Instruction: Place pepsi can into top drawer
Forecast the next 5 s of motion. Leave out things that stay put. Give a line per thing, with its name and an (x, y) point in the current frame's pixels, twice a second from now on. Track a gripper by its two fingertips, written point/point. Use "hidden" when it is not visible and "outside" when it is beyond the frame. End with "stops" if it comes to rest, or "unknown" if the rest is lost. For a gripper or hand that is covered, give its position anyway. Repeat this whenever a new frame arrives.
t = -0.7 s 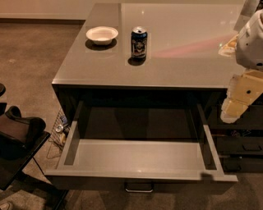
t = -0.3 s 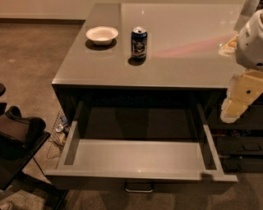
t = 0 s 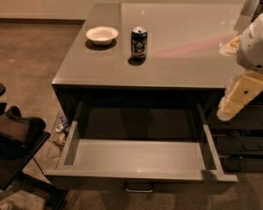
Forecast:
robot gripper with yellow fingers: (222, 117)/(221, 51) (222, 118)/(230, 55) (212, 111)/(228, 57) (197, 101)/(221, 57) (191, 98)/(218, 57) (177, 82)/(208, 48) (162, 59)/(192, 32) (146, 41)/(175, 19) (140, 41)/(168, 20) (135, 46)/(163, 25) (127, 45)/(148, 30)

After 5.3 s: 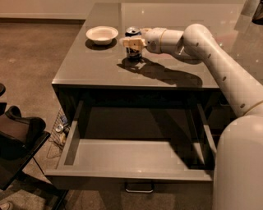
blue pepsi can: (134, 44) (134, 42) (132, 35) (136, 27) (147, 38) (155, 58) (156, 69) (148, 83) (139, 105) (134, 116) (131, 122)
robot gripper with yellow fingers: (121, 42)/(136, 30) (122, 39)/(134, 29) (120, 32)/(130, 22) (122, 24)/(134, 10) (131, 36)/(145, 18) (140, 58)/(153, 39) (141, 68)/(154, 51) (133, 82)/(145, 66) (125, 105)/(136, 90) (121, 118)/(131, 102) (119, 123)/(127, 108)

